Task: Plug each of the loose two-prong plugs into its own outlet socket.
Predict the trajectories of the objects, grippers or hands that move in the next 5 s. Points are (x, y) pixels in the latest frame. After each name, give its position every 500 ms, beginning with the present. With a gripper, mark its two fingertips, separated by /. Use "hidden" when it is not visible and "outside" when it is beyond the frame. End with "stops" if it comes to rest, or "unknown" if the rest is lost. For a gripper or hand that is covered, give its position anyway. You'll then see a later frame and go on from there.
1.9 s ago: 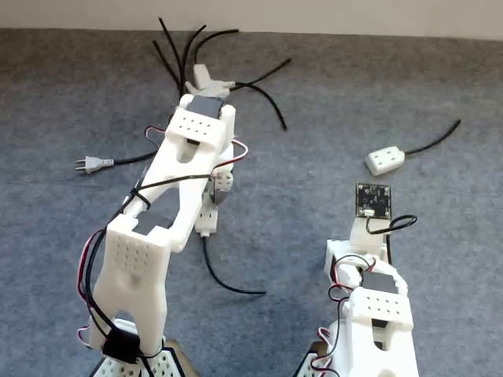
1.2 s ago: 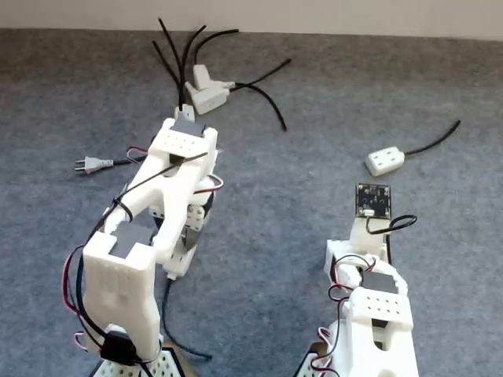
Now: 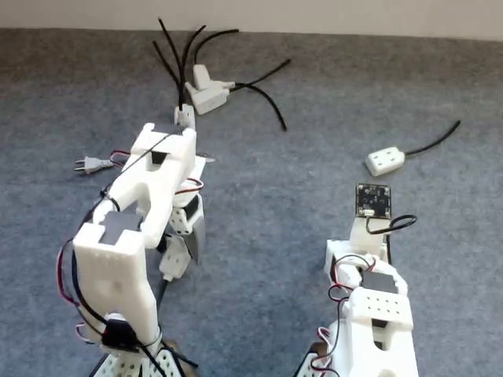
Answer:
white outlet socket with black cord: (175, 262) (182, 213) (189, 164) (196, 124) stops
white two-prong plug with black cord: (176, 253) (183, 205) (190, 157) (196, 118) hidden (200, 117) stops
joined white plug and socket: (185, 117) (185, 117) (185, 117) (178, 113) stops
left gripper: (161, 250)/(196, 264) (165, 205)/(196, 217) (168, 161)/(195, 171) (171, 124)/(195, 132) (172, 114)/(200, 123) (164, 95)/(200, 101) (146, 148)/(187, 153) (127, 201)/(174, 205) (121, 204)/(165, 198) (119, 205)/(162, 196) (119, 205)/(162, 196)
right gripper: (346, 253)/(355, 253) (346, 253)/(355, 253) (346, 253)/(355, 253) (346, 253)/(355, 253) (347, 252)/(356, 252) (353, 237)/(364, 240) (366, 189)/(383, 202) (379, 141)/(402, 163) (381, 141)/(403, 166) (384, 130)/(406, 155) (379, 136)/(405, 157)

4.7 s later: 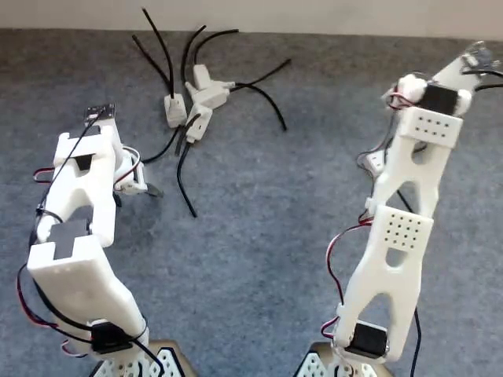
white outlet socket with black cord: (386, 160) (389, 158) (398, 157) (403, 146) (364, 95) (334, 136) (284, 183) (233, 220) stops
left gripper: (119, 205)/(162, 196) (119, 205)/(162, 196) (119, 205)/(162, 196) (119, 205)/(162, 196) (119, 205)/(162, 195) (119, 205)/(161, 194) (114, 205)/(156, 190) (107, 204)/(148, 185) (96, 199)/(130, 177) (68, 185)/(87, 157) (82, 185)/(89, 154)
right gripper: (385, 122)/(409, 147) (375, 146)/(402, 163) (386, 148)/(408, 165) (390, 139)/(415, 152) (349, 88)/(376, 101) (320, 129)/(347, 141) (270, 177)/(297, 189) (219, 214)/(246, 225) (225, 213)/(253, 223) (248, 207)/(275, 213) (253, 206)/(272, 209)

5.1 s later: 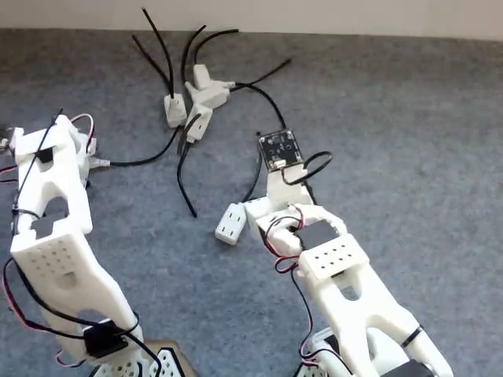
white two-prong plug with black cord: (94, 162) (94, 166) (75, 132) (49, 101) hidden hidden hidden hidden (98, 246) (100, 247) (106, 248)
left gripper: (86, 186)/(91, 155) (85, 175)/(89, 157) (67, 140)/(71, 123) (39, 107)/(52, 91) (52, 151)/(68, 142) (74, 214)/(92, 214) (84, 239)/(104, 242) (86, 238)/(106, 240) (88, 237)/(108, 238) (90, 240)/(110, 242) (97, 243)/(116, 246)
right gripper: (253, 207)/(270, 209) (252, 207)/(268, 208) (251, 206)/(260, 207) (249, 204)/(256, 205) stops

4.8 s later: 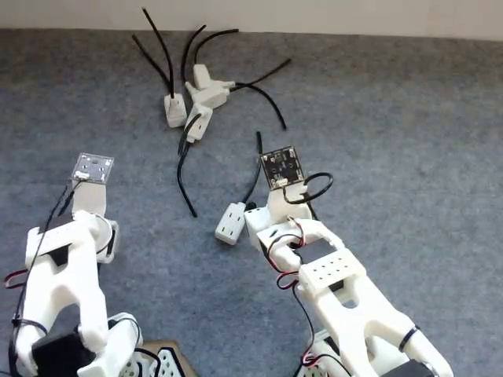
white two-prong plug with black cord: (101, 247) (114, 249) (122, 249) hidden hidden hidden hidden (127, 248) (129, 248) (131, 247) (138, 238)
left gripper: (91, 243)/(111, 245) (105, 244)/(124, 247) (111, 245)/(138, 253) (113, 244)/(145, 254) (114, 241)/(149, 249) (115, 240)/(150, 247) (116, 240)/(150, 247) (117, 240)/(150, 247) (120, 240)/(148, 247) (123, 240)/(146, 247) (131, 231)/(151, 238)

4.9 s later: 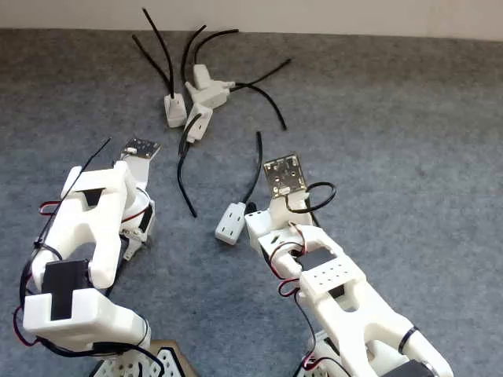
white outlet socket with black cord: (198, 123) (198, 123) (198, 123) (214, 123) (219, 123) stops
white two-prong plug with black cord: (200, 117) (201, 117) (202, 117) (230, 122) (237, 123) stops
white two-prong plug with black cord: (132, 247) (161, 203) (190, 159) (207, 145) (180, 149) (151, 205) (140, 237) (135, 235) (123, 220) (88, 217) (73, 221)
left gripper: (126, 240)/(145, 247) (153, 197)/(175, 203) (181, 155)/(205, 159) (196, 141)/(224, 144) (168, 145)/(198, 146) (139, 203)/(165, 204) (130, 233)/(154, 240) (126, 231)/(149, 237) (118, 216)/(139, 222) (79, 215)/(100, 217) (66, 214)/(92, 221)
right gripper: (248, 205)/(254, 204) (254, 202)/(261, 201) (261, 199)/(267, 198) stops

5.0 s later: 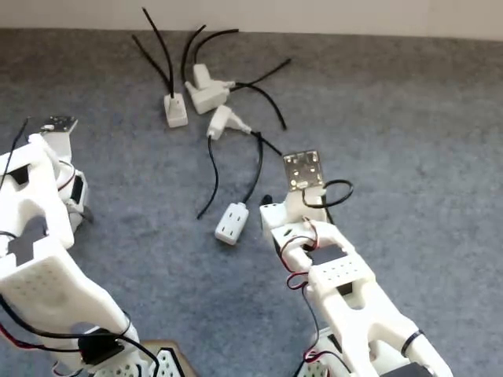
white two-prong plug with black cord: (73, 221) (74, 226) (75, 232) (76, 231) (76, 231) (76, 231) (88, 203) (138, 175) (216, 144) (229, 141) (226, 145)
left gripper: (66, 214)/(92, 221) (67, 218)/(91, 227) (68, 221)/(90, 232) (69, 222)/(89, 234) (70, 223)/(88, 235) (72, 223)/(87, 236) (83, 198)/(100, 209) (130, 172)/(150, 178) (205, 140)/(229, 147) (218, 138)/(243, 144) (216, 145)/(243, 149)
right gripper: (263, 198)/(269, 196) (263, 198)/(269, 196) (263, 198)/(269, 196) (263, 198)/(269, 196) (263, 198)/(269, 196) (263, 198)/(269, 196) (263, 198)/(269, 196) (263, 197)/(269, 196) (274, 191)/(281, 189) (261, 167)/(280, 153) (236, 143)/(260, 126)

